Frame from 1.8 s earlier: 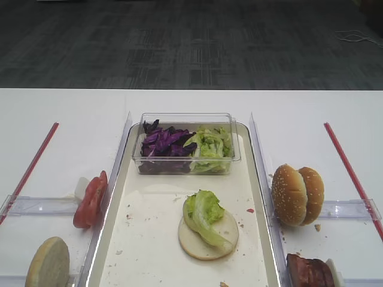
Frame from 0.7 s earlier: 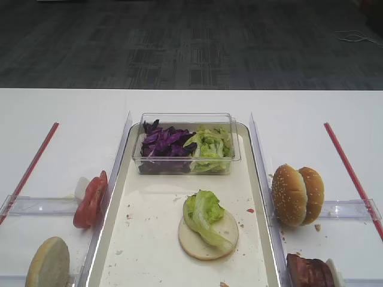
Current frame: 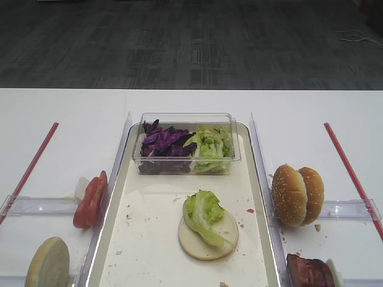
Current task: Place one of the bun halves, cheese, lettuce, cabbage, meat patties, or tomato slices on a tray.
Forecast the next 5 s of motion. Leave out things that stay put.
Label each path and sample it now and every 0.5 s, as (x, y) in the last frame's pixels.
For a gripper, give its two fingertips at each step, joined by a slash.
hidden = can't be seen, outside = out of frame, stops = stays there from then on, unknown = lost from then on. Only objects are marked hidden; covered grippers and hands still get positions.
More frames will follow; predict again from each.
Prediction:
black robot gripper: outside outside outside outside (0, 138)/(23, 141) (12, 140)/(37, 141) (33, 152)/(59, 153) (54, 164)/(80, 165) (75, 176)/(101, 178) (82, 185)/(107, 187) (89, 194)/(113, 196)

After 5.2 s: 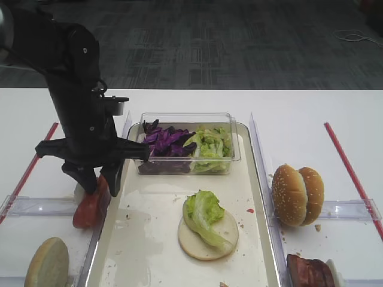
red tomato slice: (96, 198) (97, 199) (97, 196) (97, 191) (97, 186) (97, 176) (115, 171) (149, 182) (186, 204) (206, 214) (208, 218)
black robot gripper: (90, 193)/(114, 196) (92, 197)/(113, 200) (93, 194)/(108, 197) (95, 188)/(105, 190) (97, 183)/(102, 184) (97, 173)/(100, 174) (114, 168)/(118, 167) (149, 179)/(152, 178) (184, 202)/(189, 199) (203, 211)/(207, 208) (204, 215)/(208, 212)

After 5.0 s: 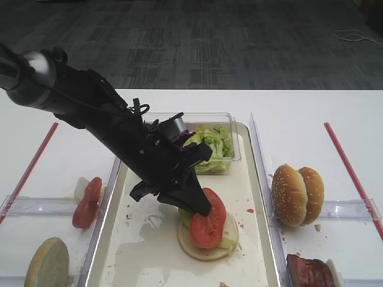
black robot gripper: (204, 215)/(208, 212) (200, 215)/(210, 212) (193, 215)/(212, 211) (183, 206)/(205, 203) (172, 192)/(190, 189) (135, 171)/(154, 168) (94, 149)/(114, 148) outside outside outside outside

